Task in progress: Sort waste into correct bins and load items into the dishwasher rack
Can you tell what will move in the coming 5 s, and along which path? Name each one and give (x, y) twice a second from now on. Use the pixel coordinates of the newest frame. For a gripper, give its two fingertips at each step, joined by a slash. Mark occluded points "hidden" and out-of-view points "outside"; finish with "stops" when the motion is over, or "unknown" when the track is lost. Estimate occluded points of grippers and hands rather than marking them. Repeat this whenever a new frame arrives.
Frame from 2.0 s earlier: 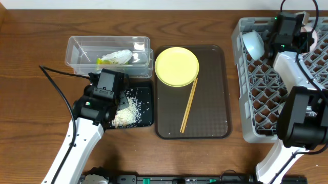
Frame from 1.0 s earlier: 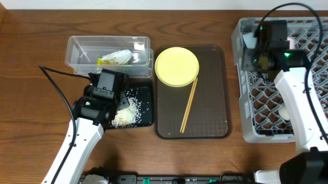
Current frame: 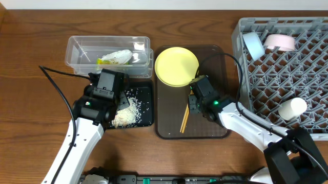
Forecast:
wooden chopstick: (190, 105) (190, 105) (191, 106) (198, 109) (225, 96) (248, 87) (251, 96) stops
wooden chopstick: (188, 105) (188, 105) (187, 105) (187, 105) (187, 105) (187, 105) (187, 105) (187, 105) (192, 106) (206, 106) (224, 103)
robot's right gripper: (191, 101)/(202, 100) (192, 98)/(202, 98) (192, 100)/(202, 99) (200, 102)/(201, 102) (220, 97)/(220, 97) (252, 80)/(252, 80) (246, 76)/(253, 76) (200, 84)/(210, 83) (185, 102)/(191, 102) (217, 91)/(217, 91) (262, 74)/(262, 74)

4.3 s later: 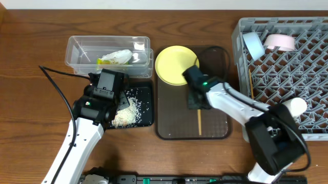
wooden chopstick: (199, 107) (217, 104) (235, 102) (253, 99) stops
yellow plate: (177, 65) (177, 65) (177, 65) (177, 65) (177, 65) (184, 74) (222, 74) (278, 62) (275, 72) (275, 76) (275, 76)
robot's left gripper: (105, 103)/(120, 97) (105, 103)/(120, 97) (105, 103)/(120, 97) (105, 103)/(120, 97) (105, 103)/(120, 97) (105, 103)/(120, 97) (105, 103)/(120, 97) (105, 103)/(120, 97) (105, 103)/(120, 97) (105, 102)/(120, 95) (116, 102)/(131, 99)
robot's right gripper: (201, 103)/(201, 103) (250, 73)/(250, 73) (253, 79)/(260, 79) (230, 55)/(242, 54) (196, 70)/(205, 70) (201, 78)/(203, 78) (245, 67)/(245, 67) (314, 58)/(314, 58) (305, 67)/(305, 67) (274, 55)/(300, 56) (238, 82)/(262, 82)

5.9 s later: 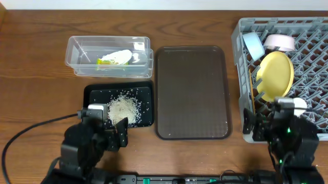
robot's left gripper: (102, 120)/(127, 120) (100, 121)/(126, 120) (100, 121)/(127, 120) (100, 121)/(127, 121) (100, 121)/(127, 121) (100, 121)/(127, 121) (100, 121)/(127, 121) (91, 119)/(117, 115) (92, 105)/(117, 103) (93, 106)/(118, 105) (93, 106)/(118, 105)
robot's right gripper: (245, 110)/(275, 110) (244, 126)/(272, 127) (244, 130)/(273, 130) (245, 103)/(276, 100) (239, 105)/(267, 103) stops

